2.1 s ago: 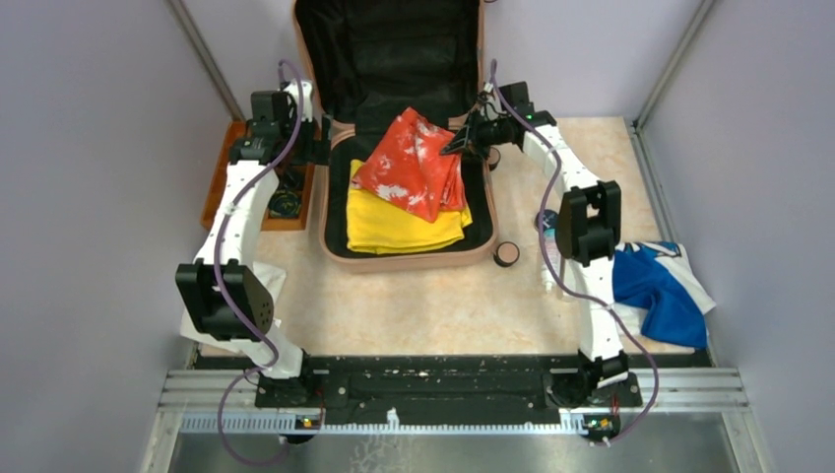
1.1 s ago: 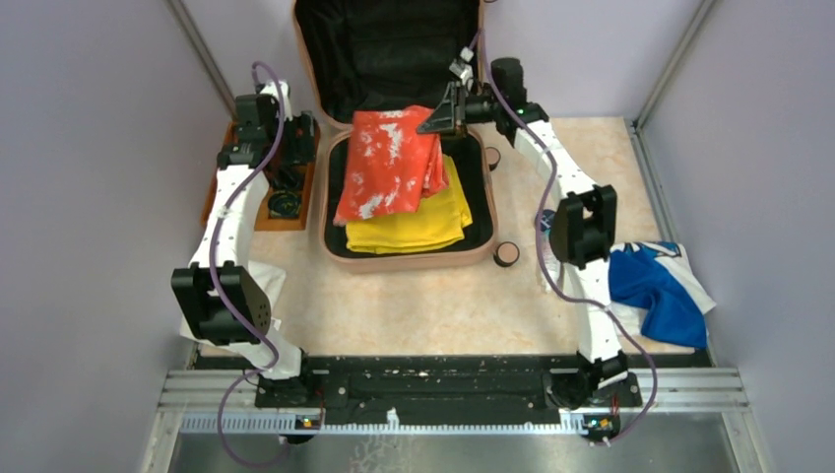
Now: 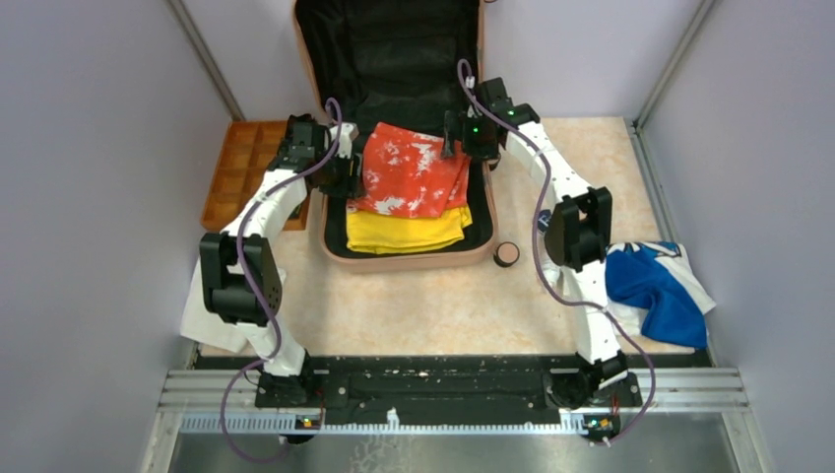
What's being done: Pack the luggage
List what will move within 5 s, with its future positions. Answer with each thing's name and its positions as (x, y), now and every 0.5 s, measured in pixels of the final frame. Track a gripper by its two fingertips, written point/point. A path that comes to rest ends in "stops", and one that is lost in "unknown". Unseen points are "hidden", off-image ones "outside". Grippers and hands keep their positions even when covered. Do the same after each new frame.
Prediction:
red and white tie-dye cloth: (408, 172) (409, 176) (409, 184) (410, 190) stops
blue cloth: (656, 295) (656, 295) (656, 295) (656, 295) (656, 295) (656, 295) (656, 295) (656, 295) (654, 295) (641, 276) (608, 243)
white shirt with blue print: (648, 291) (648, 291) (648, 291) (648, 291) (648, 291) (648, 291) (648, 291) (647, 291) (646, 290) (639, 270) (616, 234)
pink and teal bottle: (551, 259) (551, 259) (551, 259) (551, 259) (551, 259) (551, 259) (551, 259) (551, 259) (551, 259) (551, 259) (533, 257)
small tan square box: hidden hidden hidden hidden hidden hidden (579, 225) (579, 225) (579, 225) (573, 218) (550, 196)
robot's left gripper: (347, 190)/(365, 194) (359, 197)/(359, 197) (369, 212)/(369, 212) (357, 224)/(357, 224) (337, 194)/(368, 207) (336, 191)/(366, 201) (339, 191)/(370, 200) (336, 159)/(368, 170) (346, 172)/(375, 184) (343, 168)/(373, 180) (342, 164)/(372, 176)
robot's right gripper: (442, 158)/(471, 160) (441, 152)/(470, 155) (435, 167)/(463, 170) (443, 159)/(472, 162) (435, 137)/(435, 138) (434, 167)/(434, 167) (427, 153)/(450, 159) (605, 201)/(633, 233) (612, 271)/(629, 308) (589, 244)/(606, 275) (551, 186)/(568, 213)

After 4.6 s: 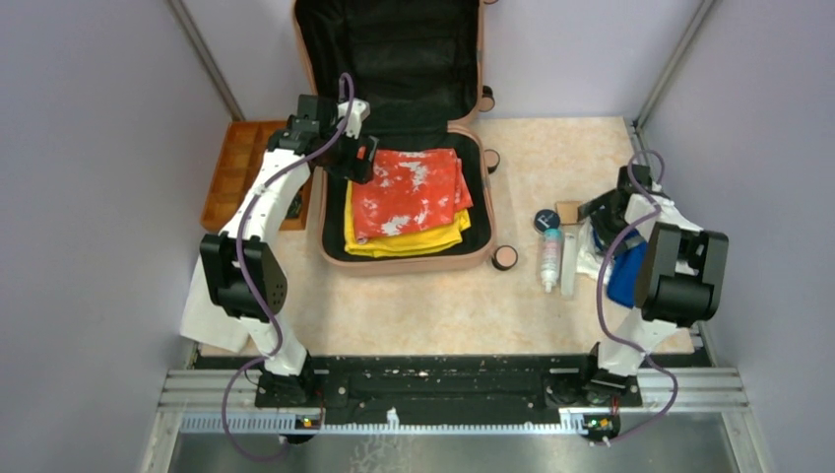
blue cloth: (633, 263) (599, 235) (598, 225) (598, 225) (598, 225) (598, 225) (597, 223) (542, 189) (404, 122) (413, 148) (383, 186)
white shirt with blue print: (635, 256) (609, 226) stops
pink and teal bottle: (551, 259) (526, 256) stops
round dark blue jar: (548, 220) (530, 214) stops
small tan square box: (569, 213) (543, 190) (543, 189) (543, 189) (543, 189) (543, 189) (543, 189) (543, 189) (543, 189) (543, 189) hidden
robot's left gripper: (342, 166)/(373, 178) (342, 164)/(372, 175) (343, 164)/(374, 175) (345, 165)/(376, 176) (345, 168)/(376, 179) (345, 167)/(375, 178) (343, 167)/(373, 178) (343, 163)/(374, 174) (310, 145)/(344, 149) (296, 134)/(333, 138) (293, 133)/(330, 138)
robot's right gripper: (579, 225)/(596, 255) (546, 186)/(564, 212) (595, 171)/(611, 201) (609, 205)/(624, 233) (626, 189)/(638, 218) (612, 194)/(622, 216) (611, 201)/(611, 202) (573, 139)/(574, 140) (406, 86)/(406, 86) (390, 126)/(391, 127) (374, 140)/(374, 140)

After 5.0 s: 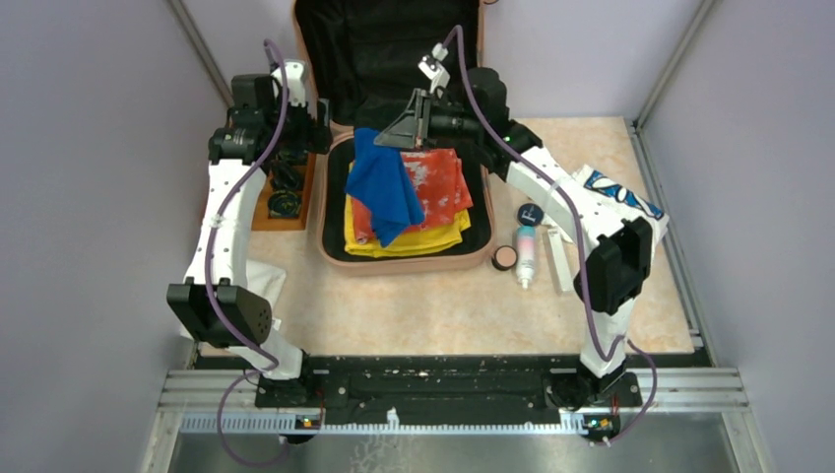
blue cloth: (384, 187) (372, 173) (377, 171) (378, 170) (378, 170) (378, 171) (378, 171) (381, 153) (379, 156) (388, 166) (388, 172)
robot's left gripper: (293, 134)/(331, 139) (290, 134)/(328, 138) (294, 142)/(331, 148) (326, 174)/(356, 188) (332, 154)/(354, 182) (349, 155)/(361, 188) (351, 159)/(354, 169) (354, 136)/(354, 136) (365, 109)/(365, 109) (373, 121)/(373, 121) (372, 131)/(372, 131)
robot's right gripper: (375, 142)/(375, 143) (362, 139)/(362, 139) (381, 128)/(391, 135) (398, 125)/(422, 131) (422, 140)/(447, 143) (426, 144)/(449, 148) (425, 151)/(446, 156) (432, 153)/(451, 159) (441, 140)/(455, 145) (422, 180)/(411, 171) (425, 171)/(407, 157)

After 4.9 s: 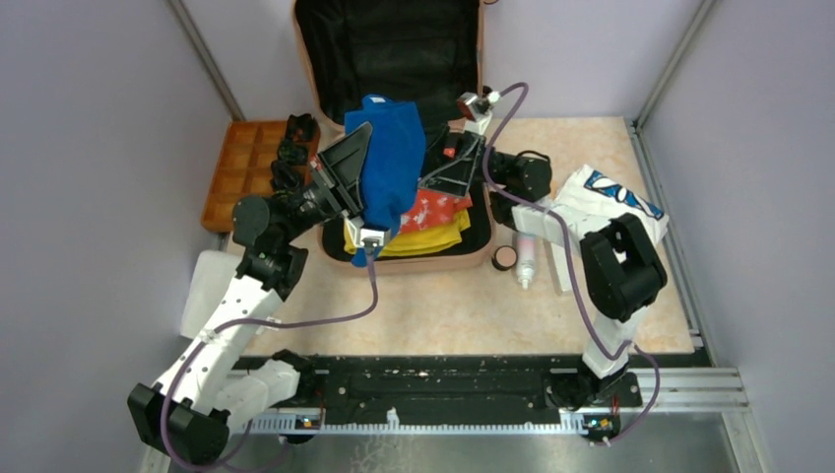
blue cloth: (388, 170) (388, 182) (389, 195) (395, 192) (406, 188) (415, 203) (415, 214) (410, 211) (404, 217) (398, 213) (398, 207)
robot's left gripper: (373, 126)/(373, 126) (375, 152)/(375, 152) (379, 157)/(379, 157) (375, 150)/(375, 150) (357, 155)/(362, 179) (372, 158)/(391, 203) (367, 173)/(379, 203) (377, 197)/(370, 229) (375, 176)/(381, 207) (383, 188)/(377, 219) (371, 170)/(379, 199)
robot's right gripper: (417, 181)/(399, 169) (430, 165)/(405, 149) (417, 168)/(388, 152) (397, 154)/(396, 154) (402, 141)/(402, 140) (398, 167)/(398, 166) (404, 183)/(403, 182) (401, 181)/(400, 180) (388, 187)/(388, 186) (385, 184)/(385, 184) (383, 178)/(382, 177)

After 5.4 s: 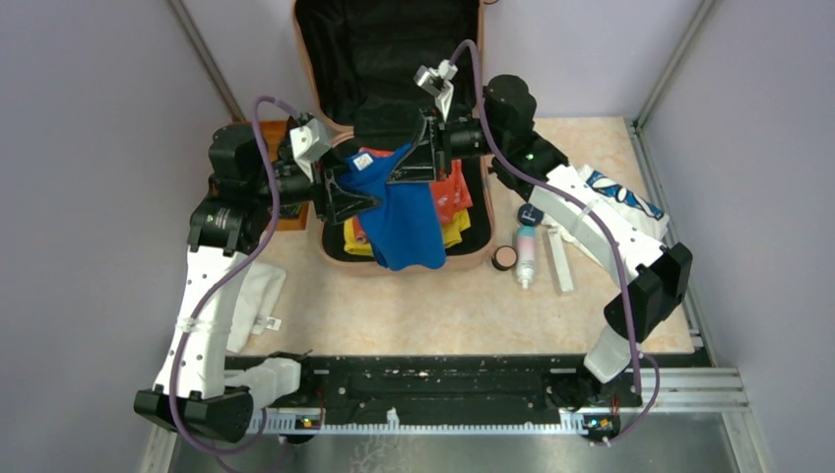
blue cloth: (397, 209) (388, 195) (378, 197) (378, 195) (377, 192) (378, 189) (377, 181) (376, 174) stops
robot's left gripper: (375, 179)/(381, 199) (370, 170)/(370, 170) (361, 167)/(361, 167) (358, 161)/(358, 161) (361, 149)/(361, 149) (363, 147)/(364, 148) (330, 116)/(360, 135) (312, 110)/(344, 129) (337, 161)/(366, 178) (332, 184)/(344, 219) (361, 189)/(359, 221)
robot's right gripper: (382, 178)/(382, 177) (376, 174)/(376, 173) (367, 171)/(367, 171) (361, 163)/(362, 163) (365, 148)/(365, 148) (369, 149)/(369, 149) (368, 151)/(385, 150) (380, 141)/(406, 138) (392, 171)/(420, 166) (399, 206)/(427, 198) (395, 194)/(414, 201)

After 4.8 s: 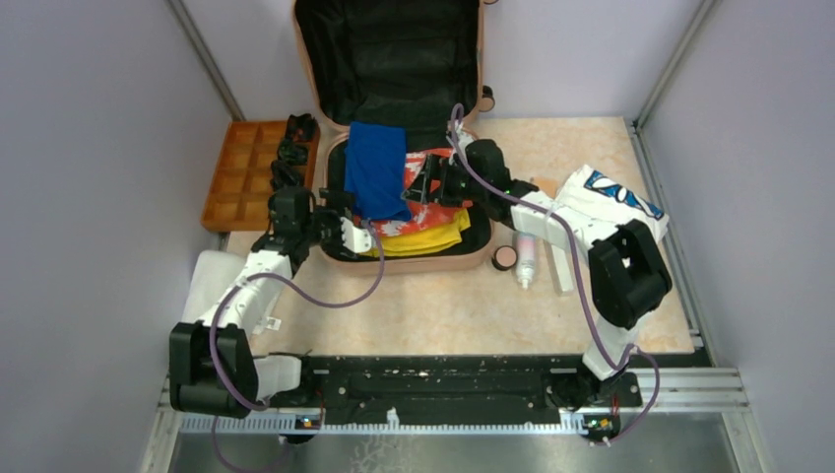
blue cloth: (376, 174) (376, 174) (376, 174) (376, 174) (377, 176) (377, 179) (376, 187) (376, 193) stops
robot's left gripper: (350, 195)/(353, 230) (362, 190)/(354, 220) (360, 177)/(350, 207) (358, 201)/(357, 204) (357, 188)/(357, 188) (354, 212)/(354, 212) (352, 233)/(352, 233) (348, 203)/(347, 239) (386, 164)/(396, 191) (356, 216)/(368, 240) (348, 168)/(369, 197)
robot's right gripper: (402, 196)/(425, 198) (392, 197)/(411, 208) (387, 195)/(405, 208) (389, 197)/(407, 211) (391, 201)/(410, 215) (388, 203)/(405, 218) (384, 212)/(400, 226) (400, 222)/(422, 234) (437, 192)/(445, 198) (419, 174)/(426, 180) (350, 200)/(358, 205)

